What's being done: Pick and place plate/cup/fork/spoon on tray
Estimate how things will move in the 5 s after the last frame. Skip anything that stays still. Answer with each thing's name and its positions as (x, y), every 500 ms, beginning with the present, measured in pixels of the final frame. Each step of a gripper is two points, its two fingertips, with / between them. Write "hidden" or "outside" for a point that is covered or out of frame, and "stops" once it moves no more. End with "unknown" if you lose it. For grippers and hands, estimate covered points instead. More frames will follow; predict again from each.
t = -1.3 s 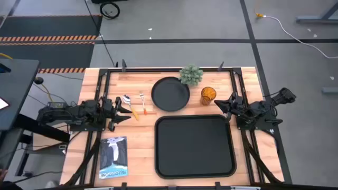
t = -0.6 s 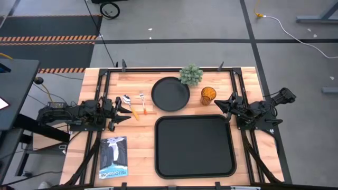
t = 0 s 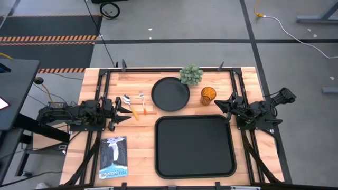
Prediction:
robot's left gripper: (132, 113)/(131, 117) (132, 113)/(131, 117) (129, 110)/(128, 114) (126, 104)/(125, 108) (137, 100)/(137, 104) (150, 89)/(151, 93) (169, 90)/(170, 93) (183, 87)/(183, 91) (191, 92)/(192, 96) (192, 95)/(191, 99) (191, 101)/(189, 105)
robot's right gripper: (215, 101)/(215, 101) (215, 101)/(215, 101) (215, 101)/(215, 101) (217, 97)/(218, 97) (222, 89)/(222, 89) (220, 90)/(220, 90) (222, 90)/(222, 90) (218, 90)/(218, 90) (220, 89)/(220, 89) (215, 90)/(215, 90) (209, 95)/(209, 95)

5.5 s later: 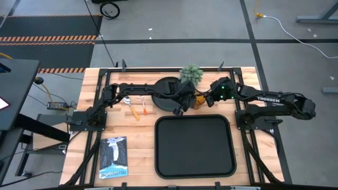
amber plastic cup: (199, 100) (198, 101) (198, 101) (198, 101) (198, 101) (198, 101) (198, 101) (198, 101) (197, 99) (198, 102) (201, 119)
robot's left gripper: (192, 103)/(191, 107) (191, 97)/(189, 102) (191, 97)/(189, 102) (194, 100)/(192, 104) (194, 100)/(192, 102) (195, 101)/(192, 105) (194, 100)/(191, 104) (194, 100)/(191, 104) (192, 102)/(191, 103) (195, 104)/(195, 104) (197, 123)/(197, 123)
robot's right gripper: (204, 97)/(204, 97) (209, 95)/(209, 94) (213, 92)/(213, 92) (215, 91)/(215, 91) stops

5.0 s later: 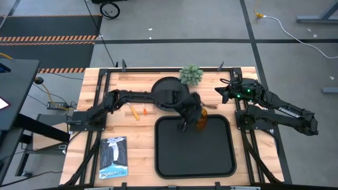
amber plastic cup: (201, 119) (199, 125) (201, 125) (200, 125) (200, 125) (206, 125) (211, 125) (214, 124) (216, 123) (218, 123) (220, 123)
robot's left gripper: (197, 123)/(197, 123) (196, 130)/(196, 130) (199, 127)/(197, 132) (194, 125)/(191, 131) (189, 125)/(188, 129) (195, 126)/(194, 130) (201, 124)/(200, 128) (206, 131)/(204, 135) (210, 129)/(208, 133) (206, 125)/(205, 129) (212, 125)/(210, 128)

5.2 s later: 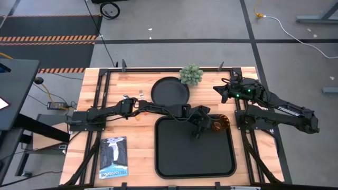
robot's left gripper: (211, 124)/(210, 128) (201, 124)/(201, 125) (190, 126)/(190, 126) (178, 127)/(178, 127) (179, 117)/(179, 118) (175, 121)/(175, 121) (169, 109)/(169, 110) (160, 100)/(160, 100) (153, 91)/(154, 92) (148, 85)/(150, 87) (146, 86)/(147, 89)
robot's right gripper: (213, 88)/(213, 88) (213, 88)/(213, 88) (213, 89)/(213, 89) (213, 88)/(213, 88) (213, 88)/(213, 88) (213, 87)/(213, 87) (203, 92)/(203, 92) (196, 97)/(196, 97) (193, 96)/(194, 95) (188, 96)/(190, 95) (186, 96)/(189, 96)

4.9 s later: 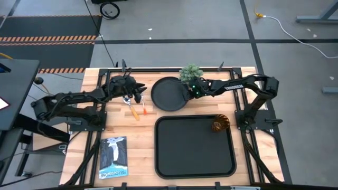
round black plate: (170, 94) (170, 96) (170, 99) (167, 100) (166, 104) (170, 116) (179, 129) (187, 142) (193, 148) (199, 151) (202, 152)
robot's right gripper: (187, 95)/(190, 95) (185, 96)/(187, 96) (185, 94)/(185, 94) (182, 93)/(182, 93) (179, 95)/(179, 95) (178, 104)/(178, 104) (181, 111)/(181, 111) (183, 123)/(183, 123) (187, 130)/(186, 129) (191, 132)/(191, 132) (194, 135)/(194, 135)

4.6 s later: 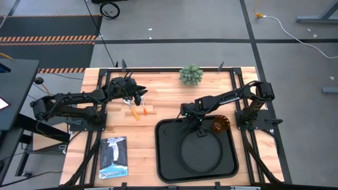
robot's left gripper: (146, 88)/(148, 90) (146, 88)/(148, 90) (148, 91)/(149, 94) (148, 96)/(149, 99) (149, 98)/(150, 101) (149, 110)/(149, 113) (151, 117)/(151, 121) (159, 116)/(161, 121) (164, 116)/(165, 122) (163, 113)/(164, 118) (163, 110)/(164, 115)
robot's right gripper: (192, 133)/(191, 133) (195, 136)/(194, 135) (193, 135)/(191, 131) (180, 124)/(179, 121) (176, 120)/(175, 113) (178, 117)/(177, 110) (178, 106)/(179, 99) (182, 99)/(183, 92) stops

